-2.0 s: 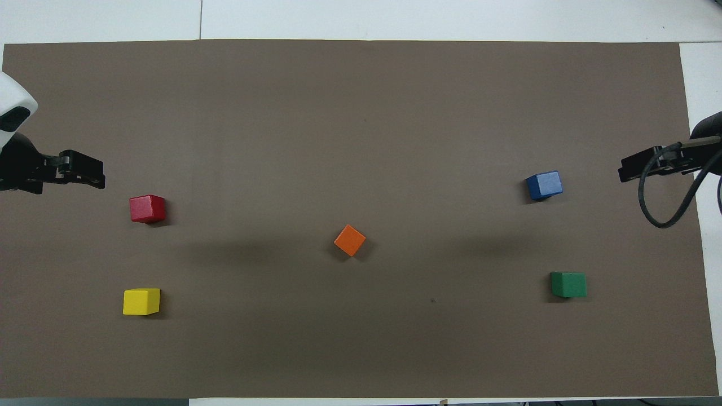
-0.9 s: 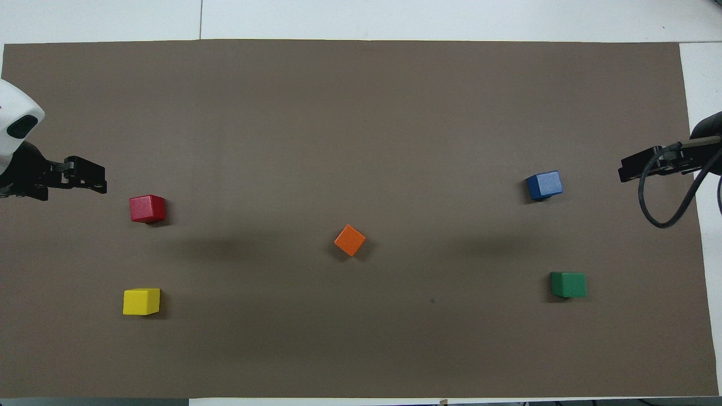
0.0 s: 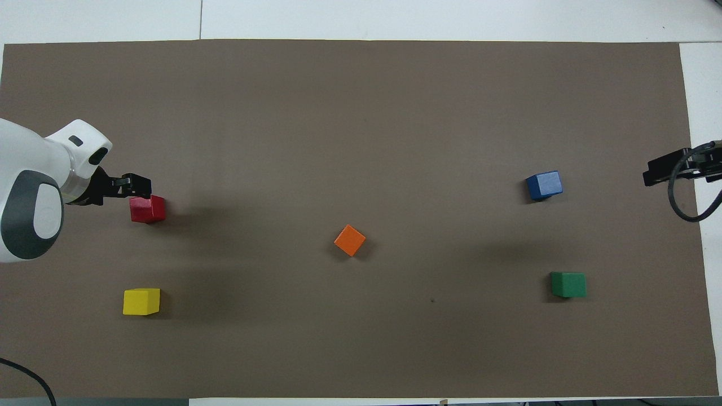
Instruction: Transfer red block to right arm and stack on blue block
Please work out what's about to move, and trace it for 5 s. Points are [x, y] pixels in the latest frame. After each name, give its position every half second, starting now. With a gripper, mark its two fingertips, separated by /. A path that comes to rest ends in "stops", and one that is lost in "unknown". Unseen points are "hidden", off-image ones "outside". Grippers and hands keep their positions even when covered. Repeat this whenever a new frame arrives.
red block: [148, 209] [148, 209] [148, 209] [148, 209] [140, 202] [153, 194] [193, 184] [249, 180] [307, 179] [347, 173] [353, 169]
robot's left gripper: [146, 193]/[102, 199] [157, 197]/[115, 203] [165, 205]/[125, 211] [166, 208]/[135, 214] [154, 199]/[132, 210] [166, 185]/[151, 208] [206, 174]/[200, 203] [275, 170]/[273, 200] [327, 170]/[329, 202] [361, 157]/[369, 188] [357, 152]/[368, 182]
robot's right gripper: [708, 175]/[649, 179] [661, 168]/[612, 168] [577, 181]/[559, 176] [512, 202]/[520, 189] [476, 203]/[500, 188] [449, 213]/[477, 190] [435, 205]/[464, 181] [404, 186]/[435, 161] [389, 186]/[418, 162] [375, 182]/[398, 164] [374, 175]/[395, 167]

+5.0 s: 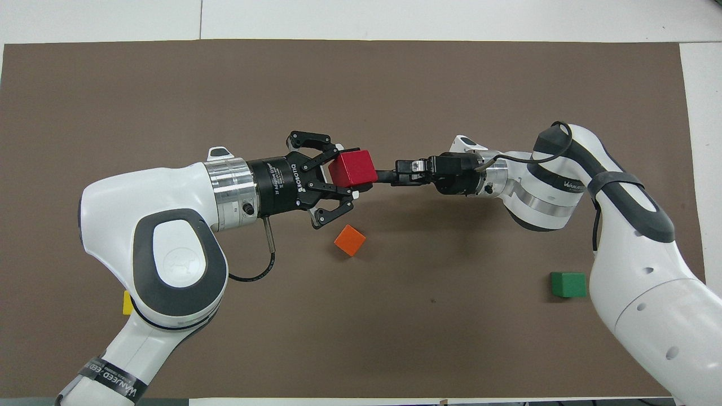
robot's left gripper: [357, 152]/[368, 182] [356, 155]/[366, 184] [355, 156]/[366, 185] [355, 158]/[365, 187] [355, 159]/[365, 188] [355, 159]/[365, 188] [355, 160]/[365, 188] [354, 160]/[365, 189] [354, 160]/[364, 189] [353, 160]/[364, 188] [330, 143]/[349, 190]
robot's right gripper: [374, 175]/[395, 167] [368, 182]/[388, 173] [365, 191]/[385, 175] [364, 196]/[384, 176] [356, 192]/[377, 171] [348, 177]/[367, 155] [339, 178]/[357, 155] [338, 177]/[353, 156] [336, 174]/[345, 160] stops

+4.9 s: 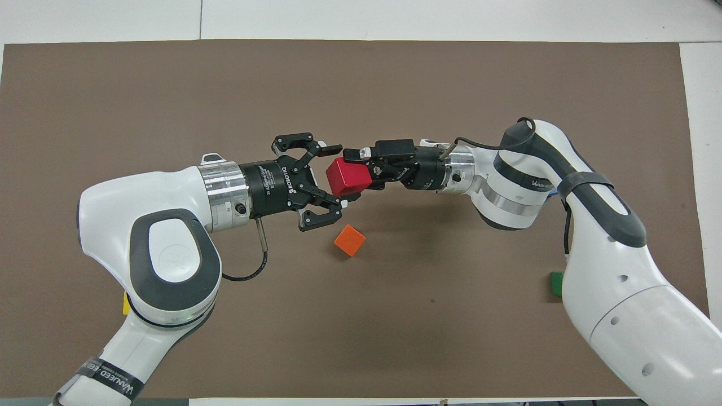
red block: [349, 176] [349, 175] [349, 167] [407, 156] [485, 147] [541, 150] [561, 145] [557, 152] [552, 173] [564, 182] [567, 183]
robot's left gripper: [341, 150]/[357, 191] [275, 129]/[292, 178] [210, 138]/[219, 189] [160, 178]/[153, 226] [116, 221]/[81, 246] [98, 225]/[51, 236] [78, 218]/[24, 222] [76, 219]/[22, 221] [85, 208]/[32, 207] stops
robot's right gripper: [335, 171]/[344, 156] [335, 170]/[344, 155] [336, 162]/[344, 145] [389, 150]/[387, 131] [487, 140]/[471, 126] [552, 139]/[526, 137] [573, 129]/[546, 134] [563, 132]/[537, 136] [561, 158]/[535, 161] [575, 168]/[549, 170] [578, 168]/[552, 171]

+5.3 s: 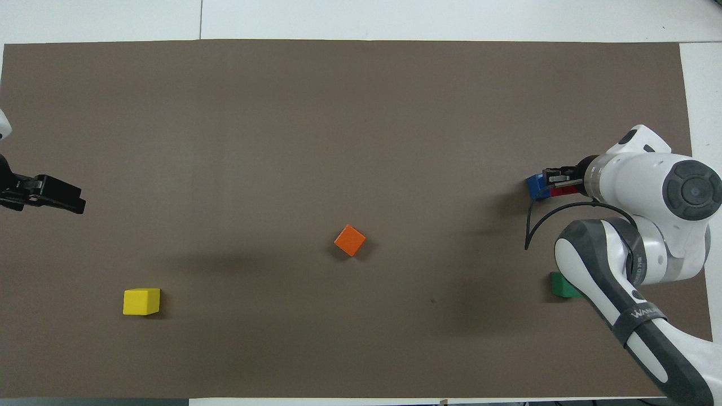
robot's left gripper: [80, 207]/[23, 204] [79, 205]/[22, 203] [97, 196]/[40, 191] [97, 194]/[40, 190] [97, 191]/[39, 193] stops
robot's right gripper: [576, 169]/[550, 171] [571, 168]/[546, 171] [568, 162]/[542, 166] [565, 167]/[540, 171] [565, 167]/[540, 171] [567, 167]/[539, 172] [577, 166]/[534, 174] [590, 161]/[545, 164] [627, 171]/[575, 173] [666, 172]/[609, 178] [669, 170]/[611, 176]

